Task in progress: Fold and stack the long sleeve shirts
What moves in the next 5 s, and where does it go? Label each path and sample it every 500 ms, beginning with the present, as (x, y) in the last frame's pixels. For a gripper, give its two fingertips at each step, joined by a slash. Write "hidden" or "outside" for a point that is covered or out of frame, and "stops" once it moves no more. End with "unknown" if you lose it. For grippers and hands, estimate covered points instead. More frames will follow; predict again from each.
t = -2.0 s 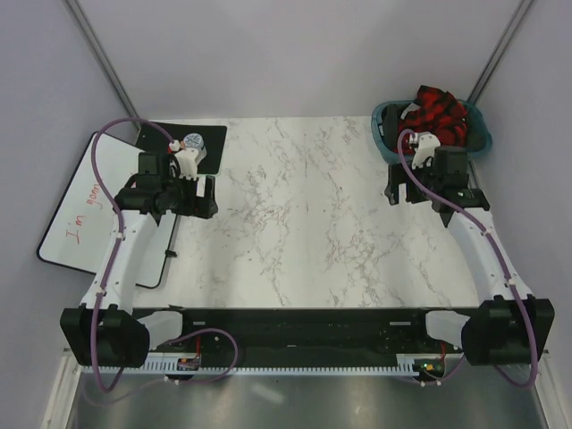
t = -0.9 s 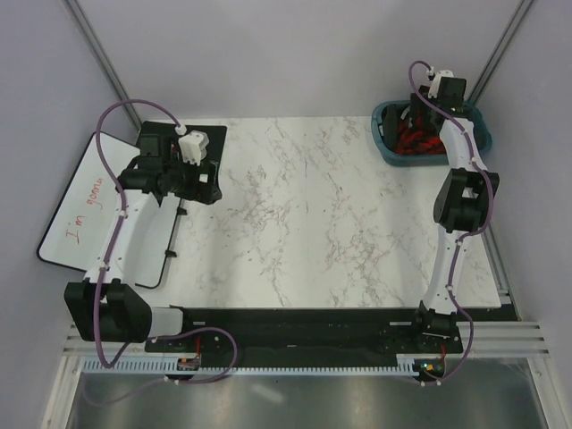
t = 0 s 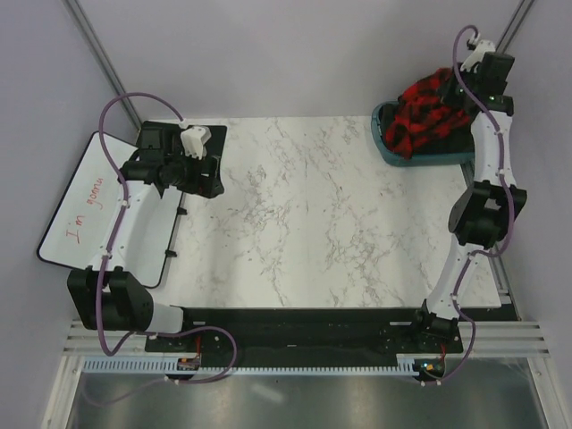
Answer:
red and black plaid long sleeve shirt: (427, 114) (383, 150) (339, 186) (320, 201) (320, 202) (321, 204) (320, 206) (315, 189) (311, 184) (309, 172) (297, 173)
robot's left gripper: (197, 182)/(222, 190) (193, 175)/(220, 184) (203, 180)/(227, 190) (271, 203)/(282, 218) (287, 194)/(300, 201) (308, 189)/(308, 189) (314, 173)/(314, 173) (300, 113)/(300, 113) (277, 97)/(277, 97) (233, 63)/(233, 63) (203, 45)/(203, 45)
robot's right gripper: (438, 92)/(438, 92) outside (396, 152)/(414, 157) (368, 193)/(384, 192) (355, 197)/(368, 197) (370, 194)/(383, 195) (375, 176)/(391, 175) (332, 182)/(348, 179) (336, 196)/(339, 196) (392, 130)/(392, 130) (452, 132)/(452, 132)

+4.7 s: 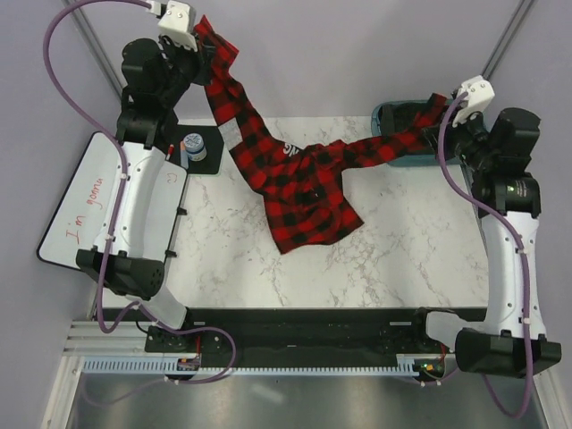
red and black plaid long sleeve shirt: (301, 165) (294, 178) (288, 186) (303, 198) (319, 210) (328, 217) (329, 218) (332, 221) (326, 228) stops
robot's left gripper: (214, 47)/(214, 47) (200, 52)/(200, 52) (215, 53)/(215, 53) (272, 115)/(272, 115) (248, 159)/(266, 165) (267, 242)/(274, 261) (286, 242)/(287, 264) (270, 252)/(270, 252) (253, 222)/(254, 234) (239, 241)/(244, 259) (236, 248)/(243, 265)
robot's right gripper: (425, 127)/(425, 127) (451, 150)/(451, 150) (443, 201)/(443, 201) (458, 251)/(484, 240) (378, 231)/(391, 209) (338, 238)/(342, 228) (366, 258)/(366, 258) (371, 238)/(376, 225) (318, 236)/(323, 225) (290, 256)/(293, 247) (291, 248)/(294, 239)

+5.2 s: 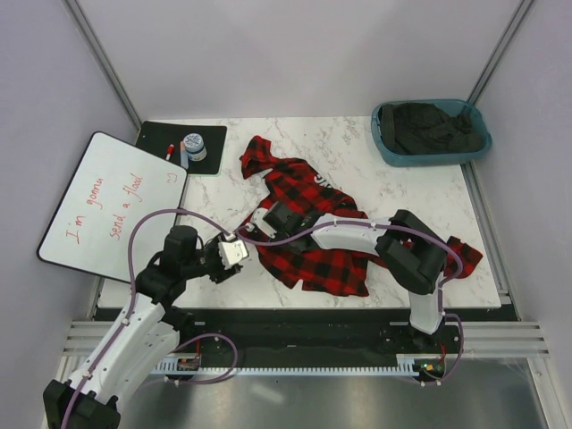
red and black plaid long sleeve shirt: (328, 231) (328, 231) (328, 231) (328, 230) (327, 230) (327, 228) (327, 229) (324, 237) (320, 247) (321, 242) (324, 233)
robot's left gripper: (236, 248)/(242, 265) (240, 255)/(244, 269) (242, 256)/(245, 270) (241, 254)/(245, 270) (240, 255)/(245, 271) (260, 254)/(263, 273) (282, 248)/(283, 270) (264, 272)/(264, 272) (253, 286)/(253, 286) (252, 287)/(252, 287) (229, 266)/(229, 266)
robot's right gripper: (293, 244)/(295, 239) (298, 228)/(298, 228) (297, 228)/(298, 226) (304, 244)/(307, 235) (312, 238)/(312, 238) (323, 190)/(323, 190) (322, 220)/(327, 213) (312, 239)/(317, 230) (285, 256)/(290, 247) (286, 254)/(286, 254) (391, 182)/(391, 182)

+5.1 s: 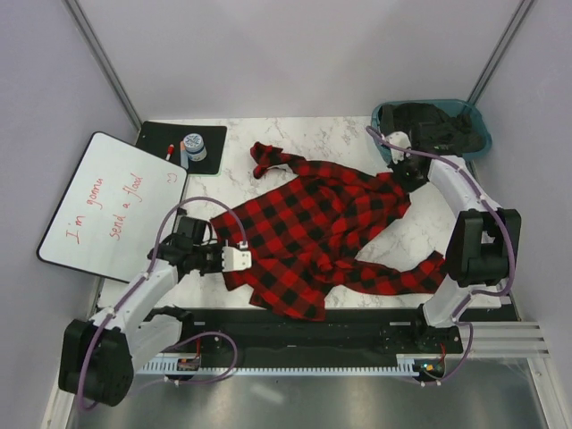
red and black plaid long sleeve shirt: (324, 231) (325, 227) (325, 224) (325, 223) (325, 225) (326, 237) (326, 241) (325, 241) (322, 238) (321, 240) (316, 244)
robot's left gripper: (225, 261)/(225, 261) (217, 218)/(217, 218) (247, 188)/(252, 211) (365, 264)/(356, 286) (361, 278)/(361, 278) (353, 280)/(350, 284) (280, 262)/(280, 270) (241, 246)/(243, 250) (235, 234)/(237, 243) (232, 267)/(233, 274) (236, 238)/(238, 246)
robot's right gripper: (403, 190)/(403, 190) (426, 227)/(426, 227) (419, 222)/(431, 216) (383, 225)/(388, 222) (384, 233)/(389, 231) (385, 234)/(391, 232) (394, 225)/(401, 220) (400, 252)/(406, 248) (396, 237)/(404, 230) (399, 274)/(405, 266) (383, 233)/(388, 225)

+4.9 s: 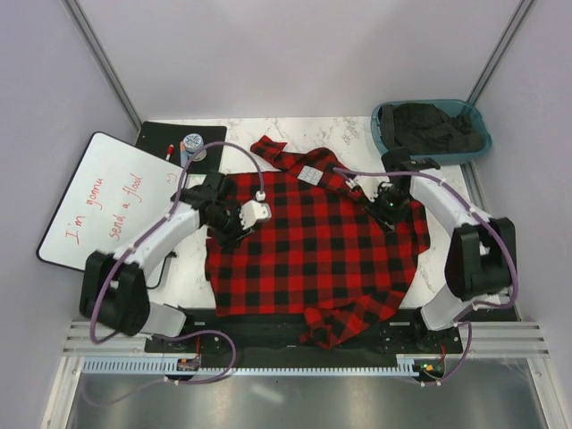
robot's left gripper: (236, 238)/(238, 246) (232, 243)/(235, 250) (232, 244)/(237, 255) (233, 217)/(246, 229) (231, 213)/(245, 222) (229, 219)/(237, 224) (230, 219)/(232, 220) (233, 208)/(239, 211) (238, 211)/(242, 213) (232, 209)/(240, 214) (249, 228)/(258, 239)
robot's right gripper: (383, 233)/(388, 225) (382, 241)/(386, 235) (370, 216)/(377, 209) (317, 206)/(325, 197) (317, 202)/(323, 192) (330, 188)/(330, 188) (378, 146)/(378, 146) (364, 157)/(365, 156) (384, 202)/(385, 202) (394, 188)/(402, 181) (420, 248)/(425, 243)

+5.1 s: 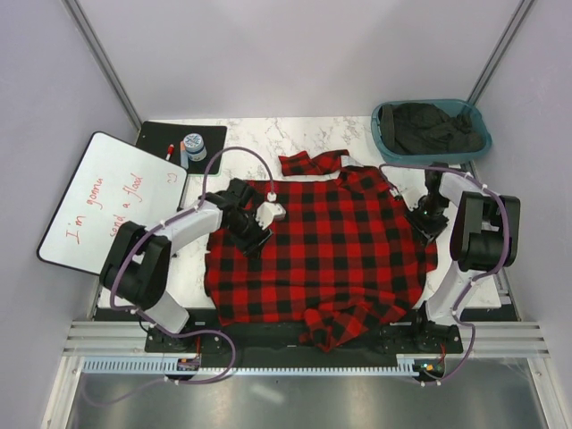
robot's left gripper: (252, 247)/(258, 257) (242, 241)/(249, 250) (242, 240)/(251, 251) (242, 240)/(250, 251) (240, 238)/(249, 249) (241, 232)/(250, 243) (236, 245)/(245, 257) (243, 188)/(257, 206) (237, 184)/(252, 198) (245, 161)/(261, 173) (245, 159)/(260, 170)
robot's right gripper: (424, 246)/(429, 242) (428, 229)/(436, 223) (417, 271)/(428, 267) (413, 268)/(413, 268) (431, 264)/(434, 263) (407, 222)/(411, 219) (410, 249)/(415, 246) (394, 177)/(403, 172) (354, 167)/(364, 158) (326, 157)/(337, 144) (301, 166)/(303, 164)

